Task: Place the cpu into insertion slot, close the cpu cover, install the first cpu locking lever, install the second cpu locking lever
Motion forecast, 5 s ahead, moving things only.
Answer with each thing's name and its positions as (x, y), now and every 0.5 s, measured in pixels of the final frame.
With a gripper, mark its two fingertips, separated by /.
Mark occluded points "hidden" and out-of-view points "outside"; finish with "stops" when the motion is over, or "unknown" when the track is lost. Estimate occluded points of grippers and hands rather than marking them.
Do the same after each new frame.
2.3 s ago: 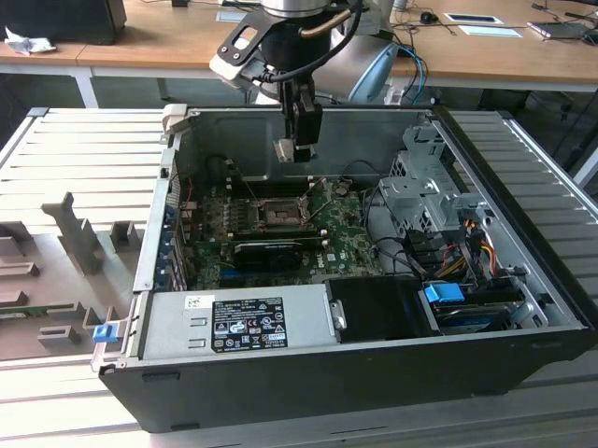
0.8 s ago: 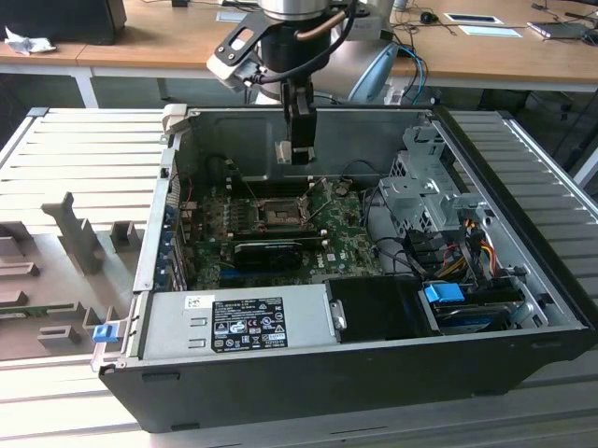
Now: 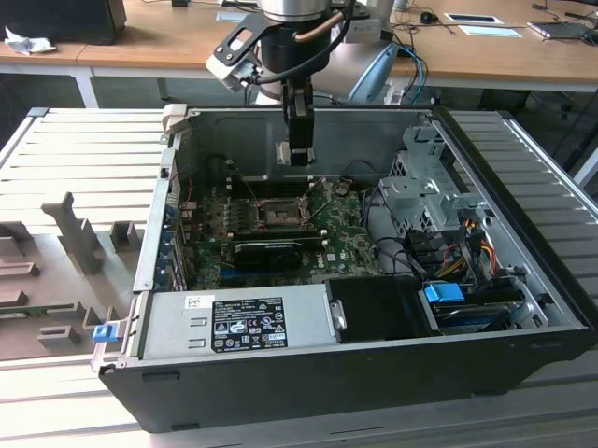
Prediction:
square silver CPU chip: (295, 153) (295, 154) (295, 155) (295, 156) (294, 159) (293, 163) (292, 166) (292, 169) stops
gripper: (301, 173)/(298, 152) (300, 174)/(298, 153) (300, 174)/(298, 153) (299, 175)/(299, 155) (299, 181)/(297, 160) (299, 184)/(295, 164) (299, 188)/(295, 167) (299, 189)/(294, 168) (298, 191)/(294, 170) stops

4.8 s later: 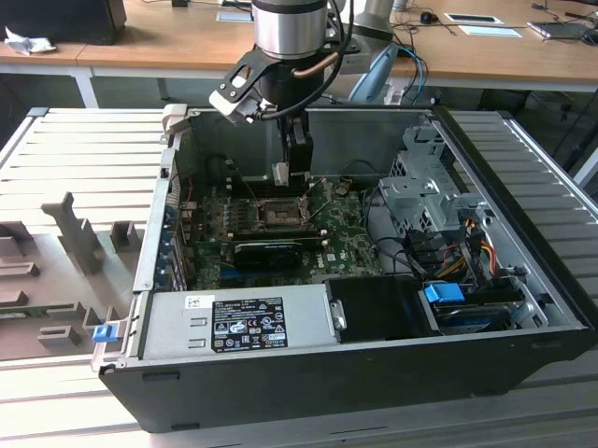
square silver CPU chip: (291, 173) (291, 174) (289, 176) (287, 180) (286, 185) (286, 190) (286, 191) (286, 193) stops
gripper: (298, 193)/(293, 172) (298, 195)/(292, 174) (297, 196)/(291, 175) (295, 199)/(288, 179) (293, 208)/(289, 187) (293, 209)/(289, 189) (293, 212)/(289, 191) (293, 213)/(288, 192) stops

